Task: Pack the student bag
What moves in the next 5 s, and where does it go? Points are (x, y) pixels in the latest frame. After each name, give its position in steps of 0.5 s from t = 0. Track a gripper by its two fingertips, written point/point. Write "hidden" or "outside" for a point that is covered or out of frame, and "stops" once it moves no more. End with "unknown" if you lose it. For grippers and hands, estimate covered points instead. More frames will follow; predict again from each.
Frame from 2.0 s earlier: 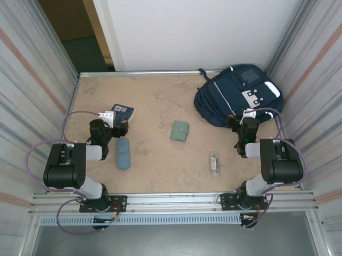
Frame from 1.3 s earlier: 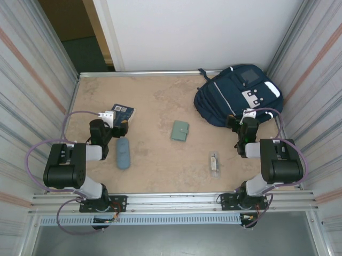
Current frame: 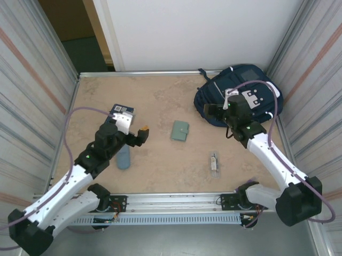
navy backpack: (238, 96) (238, 96) (238, 96) (231, 97) (209, 101) (205, 106) (207, 107) (213, 106) (219, 106) (204, 100) (189, 95)
left gripper: (147, 127)/(145, 129) (154, 133)/(153, 136) (161, 140)/(161, 143) (171, 134)/(172, 138) (180, 113)/(180, 120) (173, 109)/(170, 117) (174, 108)/(174, 111) (183, 109)/(183, 113) (193, 115)/(192, 120) (181, 110)/(179, 116) (168, 106)/(167, 111)
right gripper: (205, 107)/(205, 110) (209, 106)/(210, 110) (213, 105)/(214, 109) (213, 102)/(214, 105) (203, 96)/(203, 99) (199, 99)/(199, 102) (201, 101)/(203, 106) (213, 113)/(223, 129) (215, 120)/(220, 147) (209, 112)/(214, 131) (203, 104)/(208, 115)

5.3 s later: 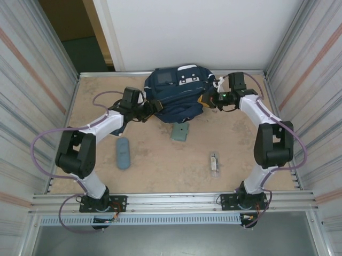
navy backpack: (180, 92) (177, 91) (177, 91) (177, 91) (177, 91) (177, 91) (178, 92) (178, 93) (177, 95) (178, 99) (178, 102)
green wallet: (180, 131) (180, 131) (180, 131) (180, 131) (189, 135) (201, 138) (207, 140) stops
left gripper: (161, 103)/(159, 109) (162, 108)/(159, 114) (161, 112)/(159, 118) (152, 115)/(151, 121) (151, 117)/(150, 122) (159, 109)/(157, 114) (163, 105)/(162, 109) (166, 104)/(165, 107) (167, 102)/(167, 106) (168, 107)/(168, 110) (169, 111)/(169, 114)
right gripper: (199, 99)/(204, 105) (202, 100)/(209, 108) (194, 109)/(200, 117) (176, 126)/(185, 132) (184, 136)/(194, 140) (196, 130)/(206, 135) (191, 125)/(199, 130) (181, 122)/(183, 125) (179, 118)/(179, 121) (175, 119)/(176, 122) (173, 121)/(174, 124)

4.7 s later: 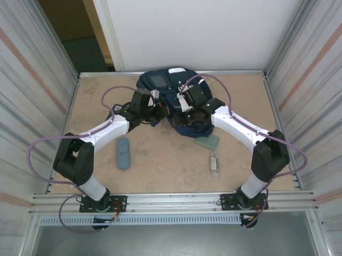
navy backpack: (178, 100) (178, 102) (178, 104) (177, 106) (176, 108) (176, 109) (177, 110) (179, 110) (178, 109) (177, 111) (176, 112)
green wallet: (207, 140) (207, 142) (207, 143) (208, 145) (208, 146) (208, 146) (209, 148) stops
clear plastic pen case: (214, 164) (214, 166) (214, 167) (214, 169) (214, 170) (214, 170) (214, 171) stops
left gripper: (168, 109)/(168, 112) (169, 113)/(169, 116) (169, 115)/(169, 119) (168, 118)/(168, 121) (166, 119)/(166, 122) (164, 123)/(164, 126) (167, 124)/(167, 127) (170, 123)/(170, 126) (167, 122)/(167, 125) (160, 128)/(159, 133) (159, 130)/(158, 136)
right gripper: (173, 120)/(174, 123) (173, 121)/(174, 125) (172, 125)/(174, 128) (174, 128)/(177, 130) (180, 129)/(182, 132) (177, 132)/(179, 136) (177, 137)/(180, 140) (185, 145)/(189, 147) (184, 138)/(188, 140) (181, 142)/(185, 144) (181, 143)/(184, 145)

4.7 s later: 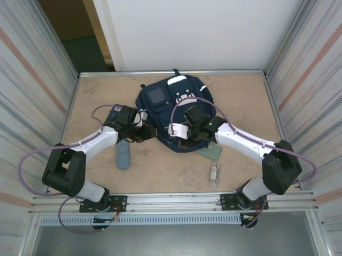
left gripper: (157, 131)/(156, 136) (161, 130)/(160, 135) (163, 134)/(162, 139) (162, 140)/(161, 145) (162, 140)/(161, 144) (165, 139)/(165, 142) (162, 136)/(162, 139) (161, 136)/(161, 139) (164, 139)/(164, 142) (162, 139)/(162, 141) (153, 136)/(153, 139)
right gripper: (180, 144)/(183, 146) (182, 141)/(185, 143) (183, 141)/(186, 143) (182, 143)/(186, 145) (183, 141)/(186, 143) (184, 134)/(187, 136) (185, 131)/(188, 133) (186, 131)/(188, 134) (186, 131)/(189, 134) (190, 132)/(192, 134) (193, 133)/(196, 136)

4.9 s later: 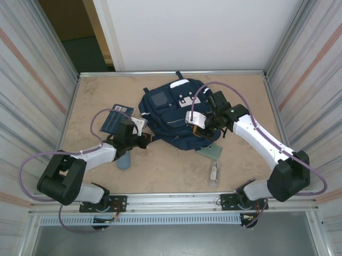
navy backpack: (182, 114) (185, 114) (189, 114) (192, 115) (192, 115) (192, 115) (192, 114) (190, 113) (189, 113) (186, 113) (179, 112)
green wallet: (209, 150) hidden hidden hidden (228, 142) (228, 142) (228, 142) (228, 142) (228, 142) hidden (228, 142)
left gripper: (152, 137)/(152, 140) (156, 135)/(155, 138) (160, 133)/(159, 136) (161, 129)/(160, 132) (171, 133)/(170, 137) (188, 143)/(186, 147) (189, 135)/(187, 138) (187, 122)/(186, 125) (190, 119)/(188, 121) (186, 119)/(184, 122) (178, 117)/(176, 119)
right gripper: (194, 132)/(197, 134) (192, 136)/(194, 139) (189, 140)/(192, 143) (185, 141)/(189, 144) (197, 129)/(200, 133) (218, 119)/(222, 123) (215, 123)/(220, 129) (198, 135)/(200, 142) (192, 140)/(196, 146) (197, 140)/(201, 146) (205, 139)/(206, 143)

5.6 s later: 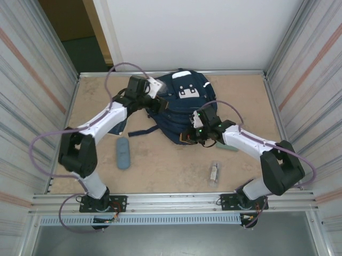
navy backpack: (182, 105) (179, 107) (176, 108) (175, 107) (174, 105) (174, 105) (174, 105) (174, 105) (173, 105) (172, 104) (170, 107)
left gripper: (168, 104)/(166, 108) (164, 114)/(160, 120) (160, 125)/(154, 132) (152, 124)/(147, 131) (154, 121)/(140, 132) (160, 124)/(146, 136) (162, 126)/(148, 138) (162, 126)/(149, 139) (158, 126)/(145, 137) (154, 124)/(142, 134) (158, 120)/(144, 132)
right gripper: (181, 137)/(184, 141) (173, 137)/(177, 142) (166, 138)/(170, 142) (187, 138)/(193, 143) (183, 134)/(194, 141) (174, 132)/(180, 138) (171, 133)/(174, 137) (172, 132)/(174, 135) (182, 129)/(183, 132) (192, 127)/(193, 130) (180, 129)/(181, 132)

